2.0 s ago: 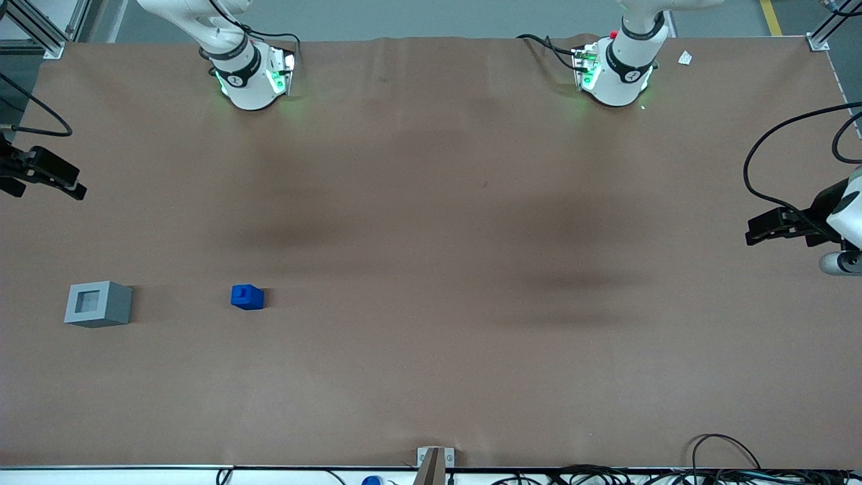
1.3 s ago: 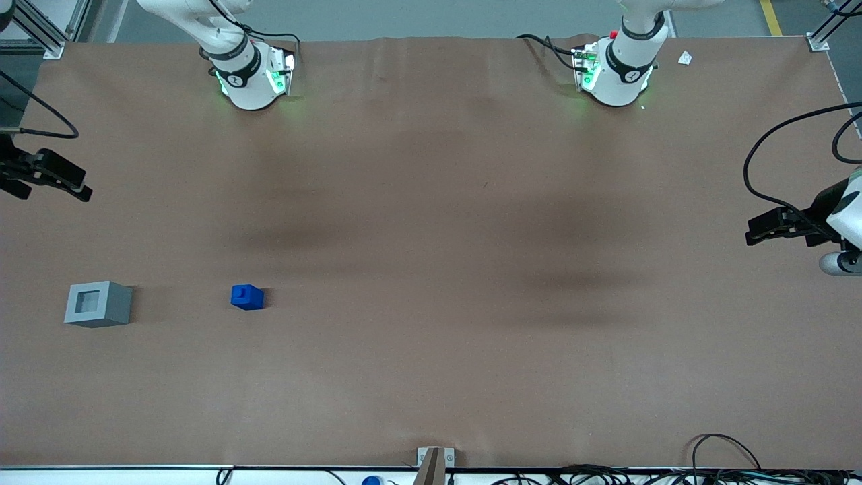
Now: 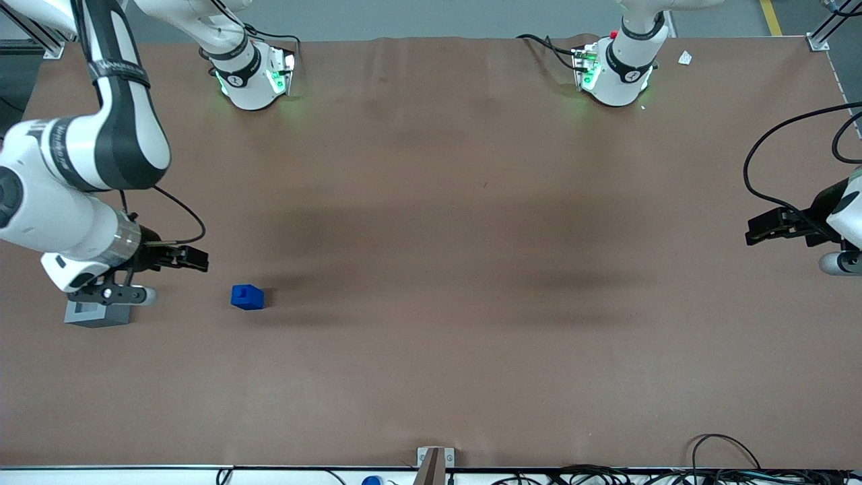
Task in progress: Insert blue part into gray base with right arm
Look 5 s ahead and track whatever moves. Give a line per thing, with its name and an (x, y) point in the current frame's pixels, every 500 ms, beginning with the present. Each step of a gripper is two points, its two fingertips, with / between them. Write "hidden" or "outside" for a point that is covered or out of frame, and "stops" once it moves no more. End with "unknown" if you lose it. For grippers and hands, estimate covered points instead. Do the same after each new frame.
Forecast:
blue part: (246, 296) (246, 296) (246, 296) (246, 296) (246, 298) (246, 298) (244, 300) (219, 303) (165, 301) (116, 298) (88, 290)
gripper: (163, 267)/(205, 267) (189, 286)/(229, 287) (210, 295)/(247, 296) (218, 296)/(254, 298) (224, 297)/(259, 298) (231, 297)/(256, 299) (235, 298)/(253, 300) (209, 306)/(228, 307) (140, 309)/(160, 310) (93, 300)/(114, 299) (70, 293)/(92, 291)

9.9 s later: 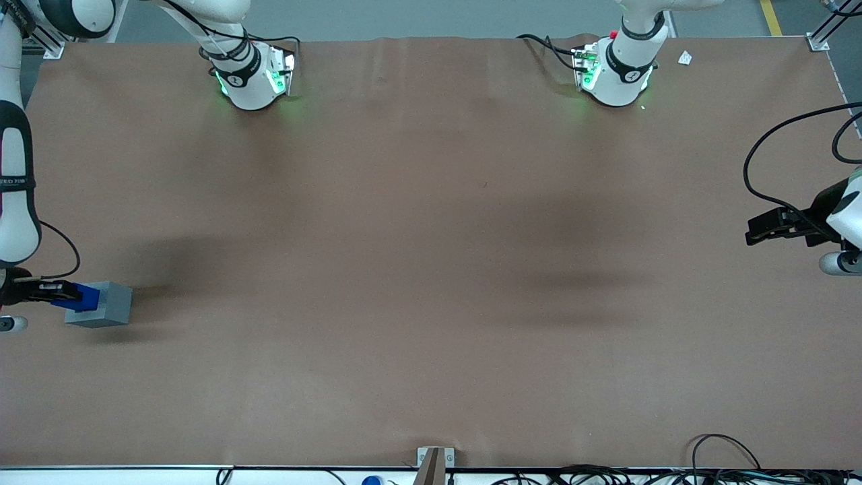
gripper: (61, 299)/(82, 298) (61, 299)/(82, 298) (61, 299)/(82, 298) (61, 300)/(82, 298) (61, 300)/(82, 298) (68, 306)/(88, 303) (62, 307)/(94, 303) (43, 312)/(85, 307) (41, 298)/(87, 292) (71, 260)/(118, 255) (53, 215)/(103, 211)

